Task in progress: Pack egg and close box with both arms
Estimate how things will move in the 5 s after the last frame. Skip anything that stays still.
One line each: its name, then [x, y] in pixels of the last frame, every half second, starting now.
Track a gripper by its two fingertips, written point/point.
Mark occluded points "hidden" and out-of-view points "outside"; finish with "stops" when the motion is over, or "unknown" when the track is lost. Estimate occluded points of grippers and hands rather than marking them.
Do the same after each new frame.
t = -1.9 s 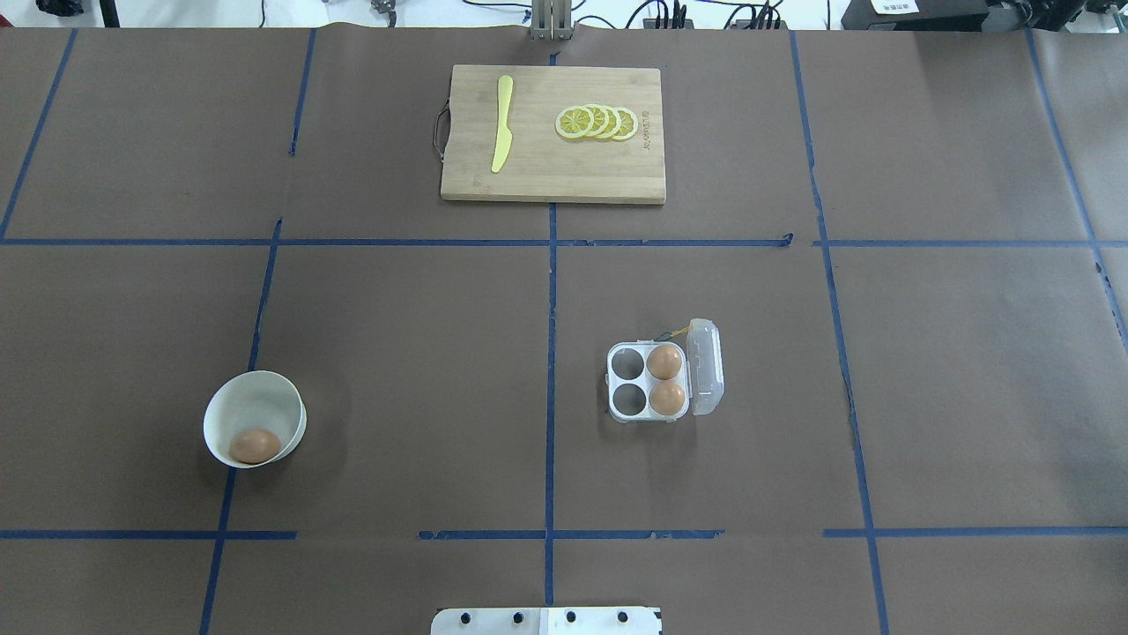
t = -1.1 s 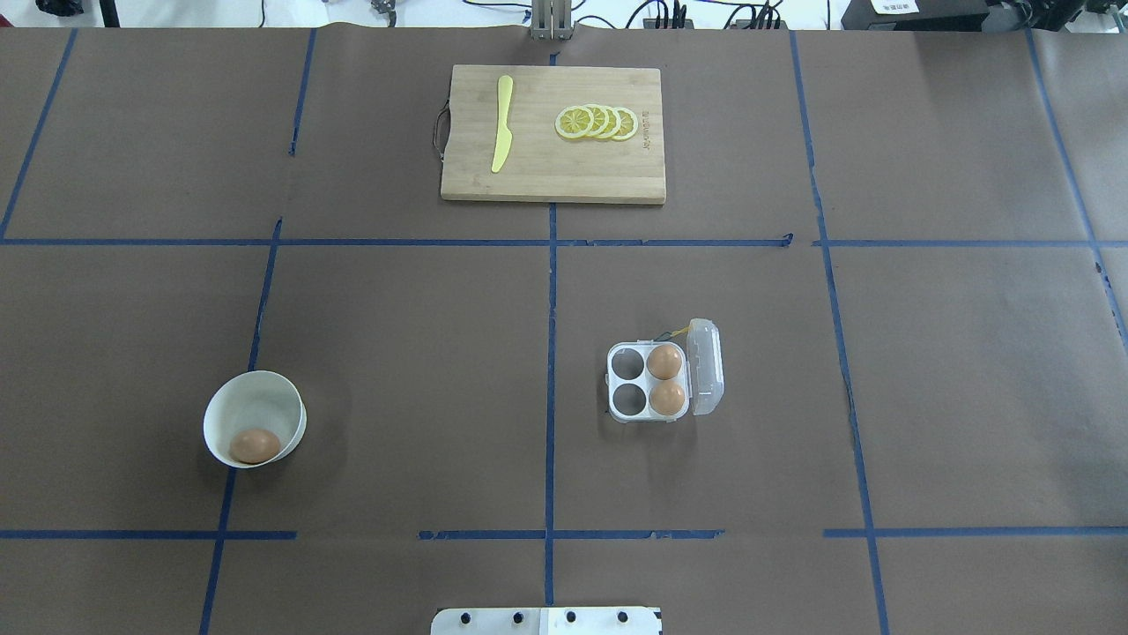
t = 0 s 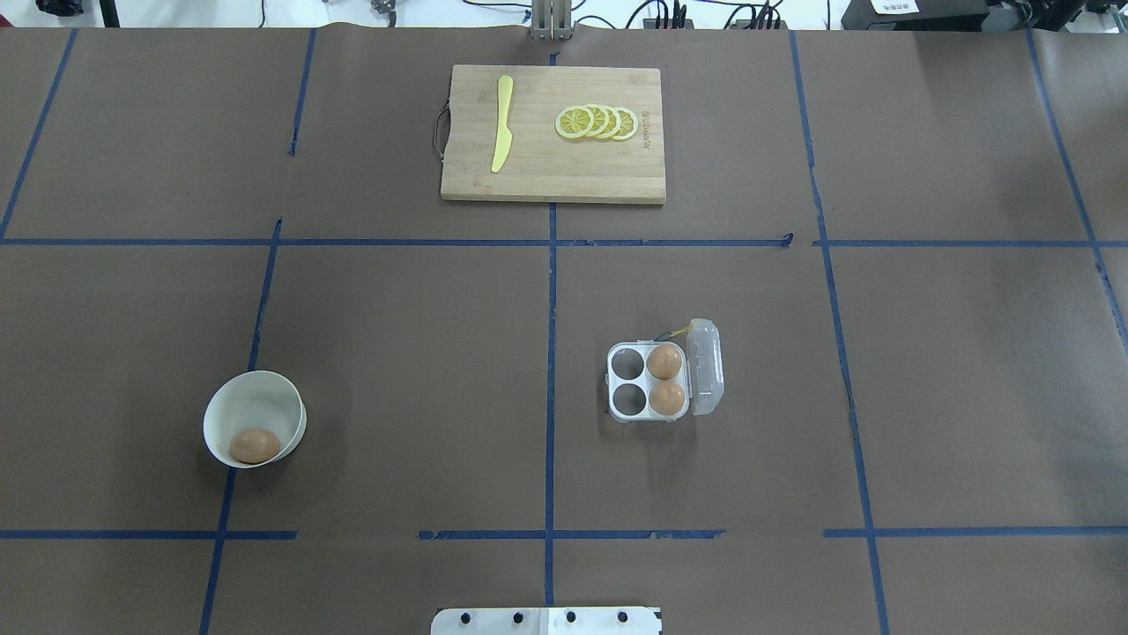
robot's left gripper: outside outside outside [155, 288]/[163, 349] [213, 343]/[207, 408] [229, 371]/[221, 435] [237, 391]/[230, 446] [249, 395]/[242, 446] [253, 400]/[247, 448] [258, 410]/[251, 458] [258, 416]/[252, 461]

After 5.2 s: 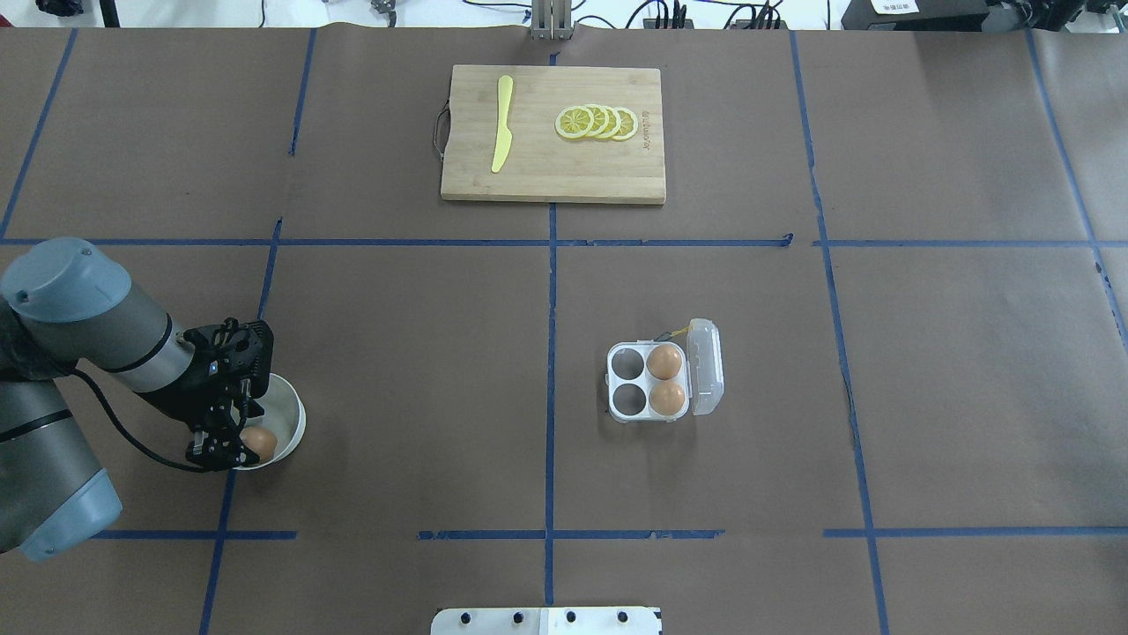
brown egg: [254, 444] [255, 435] [254, 424] [250, 414] [244, 401] [258, 372] [339, 336] [449, 336] [561, 365] [615, 380] [626, 390]
robot's left gripper: [259, 417]/[253, 461] [265, 421]/[262, 452] [263, 414]/[261, 444] [259, 405]/[259, 436] [253, 397]/[252, 428] [261, 366]/[264, 397] [331, 310]/[343, 339] [444, 316]/[463, 342] [571, 355]/[596, 375] [614, 364]/[642, 384] [623, 367]/[651, 385]

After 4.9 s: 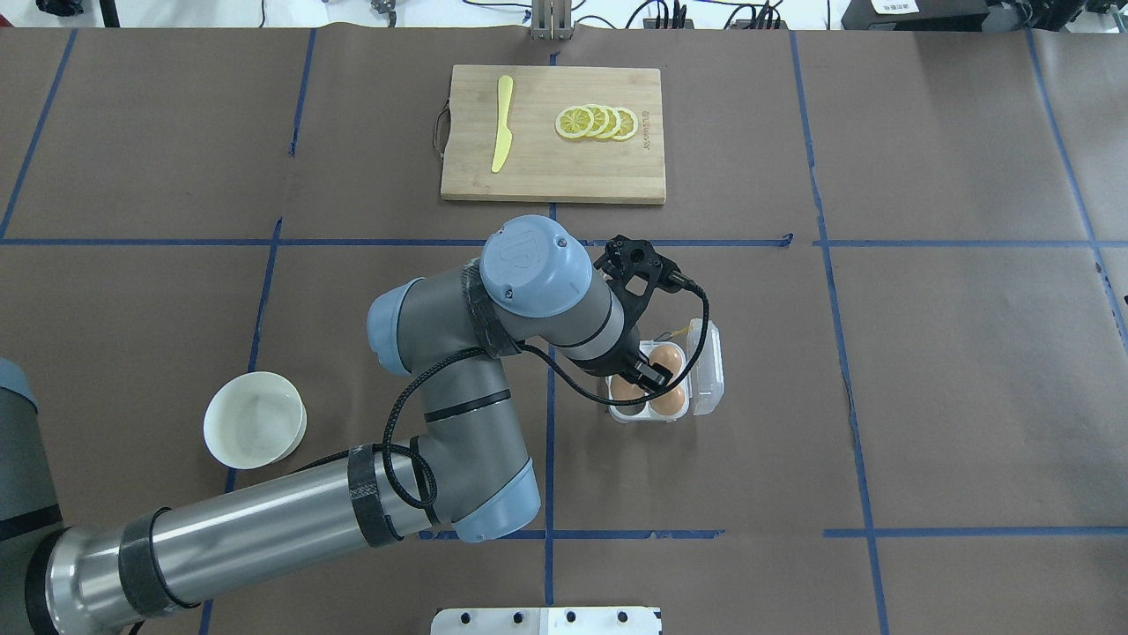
robot's left gripper: [623, 367]/[651, 385] [624, 369]/[655, 387] [612, 363]/[669, 396] [560, 327]/[619, 356] [411, 246]/[466, 280] [313, 190]/[364, 230] [240, 162]/[289, 205] [73, 141]/[131, 180] outside outside outside
robot's right gripper: [1126, 307]/outside [1126, 307]/outside [1112, 300]/outside [993, 287]/[1052, 291] [812, 319]/[873, 328] [660, 357]/[725, 372] [664, 307]/[736, 330] [852, 263]/[925, 273] [1095, 253]/outside outside outside

